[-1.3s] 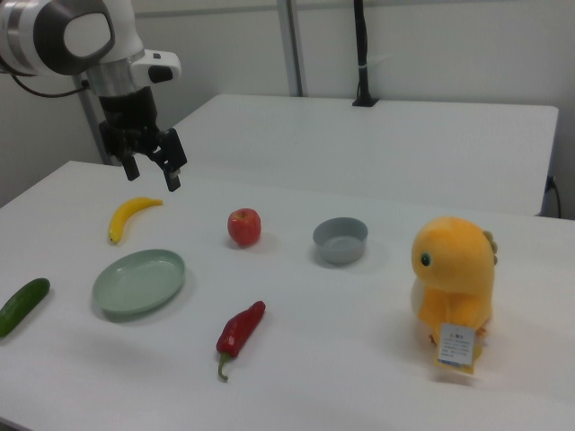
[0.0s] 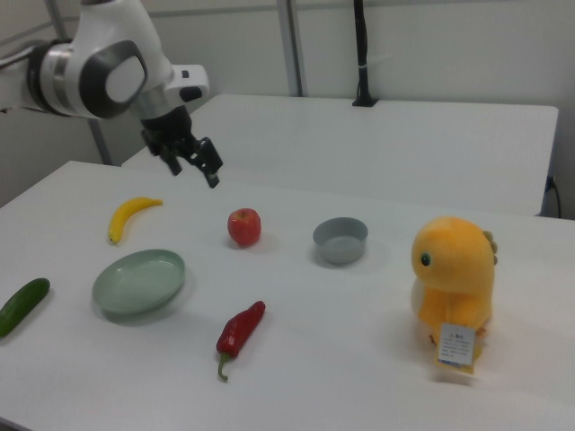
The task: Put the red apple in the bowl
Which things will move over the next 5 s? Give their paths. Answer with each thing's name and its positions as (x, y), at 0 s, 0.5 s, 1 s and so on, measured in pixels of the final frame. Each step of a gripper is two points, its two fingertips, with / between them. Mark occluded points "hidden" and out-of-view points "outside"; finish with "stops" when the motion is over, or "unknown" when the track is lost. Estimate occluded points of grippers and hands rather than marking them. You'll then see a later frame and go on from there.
red apple: (244, 227) (244, 227) (244, 227) (244, 227) (248, 222) (258, 208) (269, 195) (301, 203) (321, 221) (332, 230) (339, 235)
gripper: (214, 183)/(180, 173) (245, 189)/(216, 174) (240, 207)/(213, 193) (249, 219)/(223, 207) (254, 225)/(228, 216) (253, 226)/(232, 220) (274, 191)/(253, 184) (313, 206)/(293, 197) (333, 222)/(312, 211) (336, 229)/(312, 216) (338, 225)/(311, 211)

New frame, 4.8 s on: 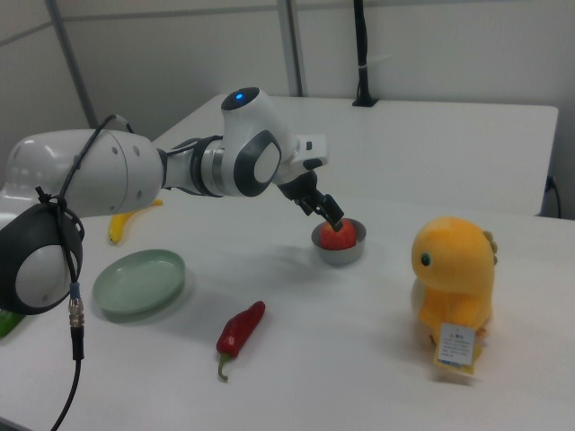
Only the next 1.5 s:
gripper: (337, 227)/(311, 213) (335, 208)/(306, 196) (277, 210)/(245, 199) (203, 208)/(169, 198)

